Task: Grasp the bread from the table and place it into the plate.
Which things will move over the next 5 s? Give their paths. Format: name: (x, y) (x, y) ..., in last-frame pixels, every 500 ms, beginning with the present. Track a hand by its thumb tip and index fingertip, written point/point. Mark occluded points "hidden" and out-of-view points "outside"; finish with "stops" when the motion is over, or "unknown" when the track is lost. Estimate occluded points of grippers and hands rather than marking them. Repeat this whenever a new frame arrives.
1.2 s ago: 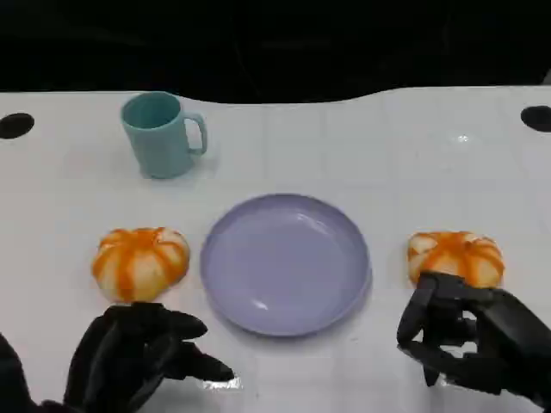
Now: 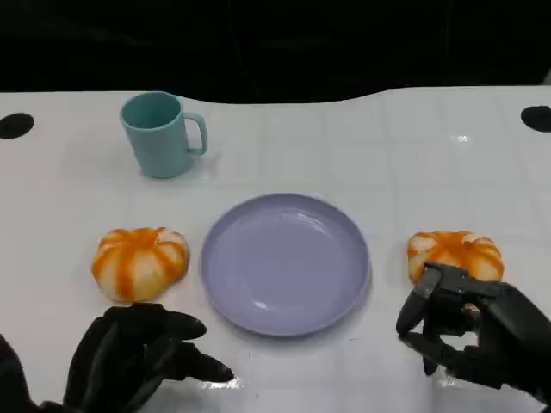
orange striped bread roll: (455, 268) (455, 268) (455, 268) (455, 268) (455, 268) (455, 268) (459, 267) (470, 262) (468, 242) (425, 221) (360, 222)
left black robot hand: (233, 376)/(207, 330) (233, 377)/(206, 330) (233, 375)/(206, 329) (234, 373)/(207, 327) (235, 371)/(208, 325) (236, 371)/(209, 326) (239, 372)/(212, 326) (245, 374)/(221, 324) (249, 374)/(232, 321) (248, 369)/(239, 315) (248, 370)/(242, 315)
right black robot hand: (399, 336)/(399, 331) (408, 318)/(388, 274) (426, 317)/(393, 257) (445, 321)/(402, 251) (465, 325)/(411, 244) (457, 319)/(406, 247) (449, 306)/(408, 252) (441, 283)/(421, 263) (434, 264)/(428, 260) (400, 244)/(397, 241) (348, 244)/(346, 241)

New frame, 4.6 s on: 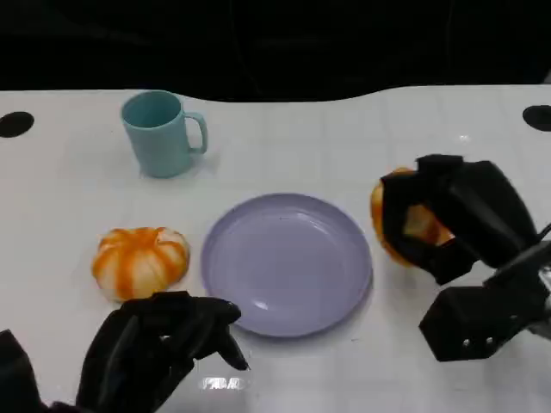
orange striped bread roll: (414, 218) (346, 223) (319, 249) (295, 258) (276, 222) (285, 236) (294, 260) (279, 267) (265, 274) stops
right black robot hand: (392, 240)/(389, 237) (337, 245)/(335, 242) (310, 266)/(304, 265) (291, 287)/(263, 261) (295, 294)/(252, 217) (306, 300)/(266, 239) (317, 304)/(282, 271) (327, 302)/(298, 273) (337, 300)/(314, 276) (361, 317)/(348, 299) (388, 338)/(385, 328)

